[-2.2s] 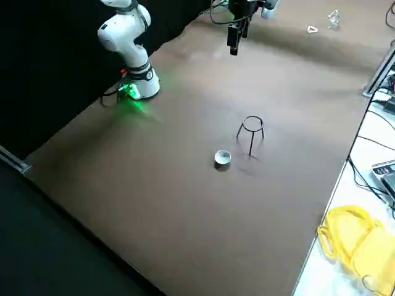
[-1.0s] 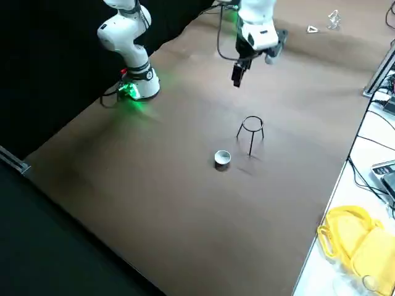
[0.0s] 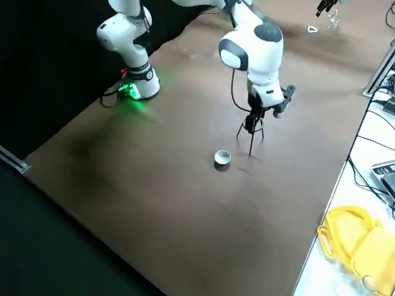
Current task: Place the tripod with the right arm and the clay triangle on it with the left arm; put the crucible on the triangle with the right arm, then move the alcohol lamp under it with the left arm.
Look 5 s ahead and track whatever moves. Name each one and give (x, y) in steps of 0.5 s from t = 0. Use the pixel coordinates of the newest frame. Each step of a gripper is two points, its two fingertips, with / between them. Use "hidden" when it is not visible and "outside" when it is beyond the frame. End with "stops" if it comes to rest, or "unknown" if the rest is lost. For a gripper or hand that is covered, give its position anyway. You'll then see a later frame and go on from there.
black metal tripod: (251, 133) (251, 133) (251, 133) (251, 133) (251, 132) (252, 131) (260, 109) (268, 84) (276, 67) (282, 58) (289, 48)
white clay triangle: (312, 30) (312, 30) (312, 30) (312, 30) (312, 30) (312, 30) (315, 23) (319, 16) (321, 10) (322, 6) (323, 1)
left gripper: (249, 133)/(259, 116) (248, 133)/(257, 117) (246, 134)/(255, 119) (246, 135)/(253, 121) (247, 134)/(251, 126) (248, 133)/(250, 129) (257, 109)/(259, 106) (266, 84)/(268, 81) (274, 67)/(275, 64) (280, 57)/(281, 54) (286, 46)/(287, 44)
right gripper: (317, 16)/(327, 11) (316, 20)/(324, 16) (314, 24)/(321, 21) (313, 28)/(319, 25) (313, 29)/(316, 27) (313, 29)/(315, 28) (316, 22)/(318, 21) (319, 14)/(321, 13) outside outside outside

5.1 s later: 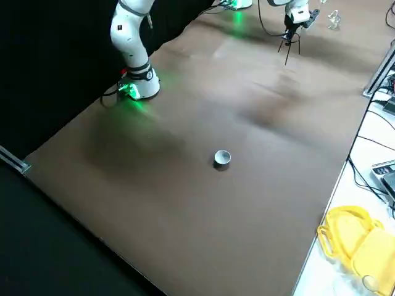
white clay triangle: (323, 1) (319, 4) (315, 7) (312, 9) (312, 10) (313, 12) (312, 18) (312, 22) hidden (294, 38) (293, 38)
left gripper: (286, 45)/(288, 43) (286, 46)/(288, 44) (286, 47)/(288, 45) (285, 48)/(288, 45) (283, 48)/(289, 44) (282, 47)/(291, 42) (283, 44)/(293, 38) (279, 54)/(290, 47) (266, 93)/(276, 81) (244, 132)/(255, 118) (232, 151)/(242, 139)
right gripper: outside outside outside (313, 4)/(315, 4) (314, 5)/(316, 4) (314, 7)/(316, 6) (315, 13)/(316, 12) (315, 17)/(317, 16) outside (296, 33)/(297, 33) (294, 34)/(296, 34)

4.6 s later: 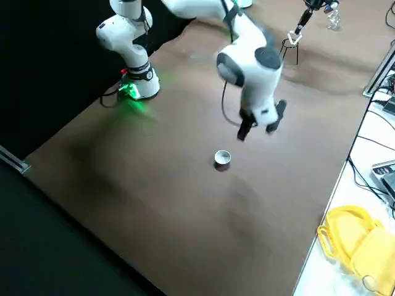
white ceramic crucible: (222, 158) (222, 158) (222, 158) (222, 158) (222, 158) (226, 153) (232, 145) (239, 134) (262, 89) (282, 52) (291, 35)
left gripper: (240, 140)/(251, 126) (231, 154)/(240, 143) (221, 168)/(228, 159) (219, 171)/(225, 163) (219, 171)/(223, 165) (224, 166)/(227, 161) (231, 158)/(233, 154) (238, 148)/(241, 145) (260, 99)/(265, 97) (278, 58)/(283, 57) (286, 39)/(290, 38)

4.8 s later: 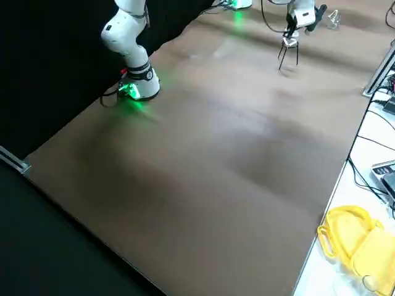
glass alcohol lamp: (334, 20) (334, 20) (334, 20) (334, 20) (334, 20) (334, 20) (334, 20) (333, 20) (332, 19) (324, 25) (312, 36)
left gripper: (286, 38)/(290, 38) (285, 39)/(290, 39) (285, 41)/(290, 40) (285, 42)/(290, 41) (284, 43)/(289, 42) (284, 44)/(289, 43) (284, 44)/(289, 43) (284, 45)/(292, 44) (285, 42)/(293, 42) (280, 44)/(287, 42) (270, 49)/(277, 44)
right gripper: outside outside (344, 1)/(360, 2) (339, 5)/(355, 8) (333, 9)/(349, 13) (328, 13)/(344, 18) (325, 18)/(341, 22) (325, 20)/(339, 25) (324, 19)/(338, 24) (317, 25)/(330, 30) (306, 36)/(318, 40)

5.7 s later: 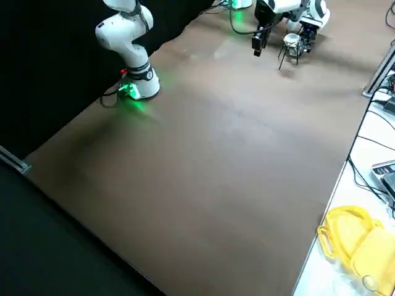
glass alcohol lamp: (296, 50) (293, 52) (292, 53) (292, 54) (295, 53) (297, 53) (295, 54) (293, 55) (291, 56) (289, 57) (287, 58)
left gripper: (257, 55)/(264, 47) (248, 47)/(257, 36) (243, 42)/(253, 30) (242, 41)/(254, 27) (238, 36)/(250, 22) (236, 32)/(248, 18) stops
right gripper: (290, 49)/(302, 54) (288, 50)/(300, 56) (286, 51)/(300, 57) (287, 51)/(301, 56) (292, 48)/(307, 53) (296, 45)/(310, 51) (293, 48)/(307, 52) (291, 50)/(303, 53) (289, 51)/(300, 55) stops

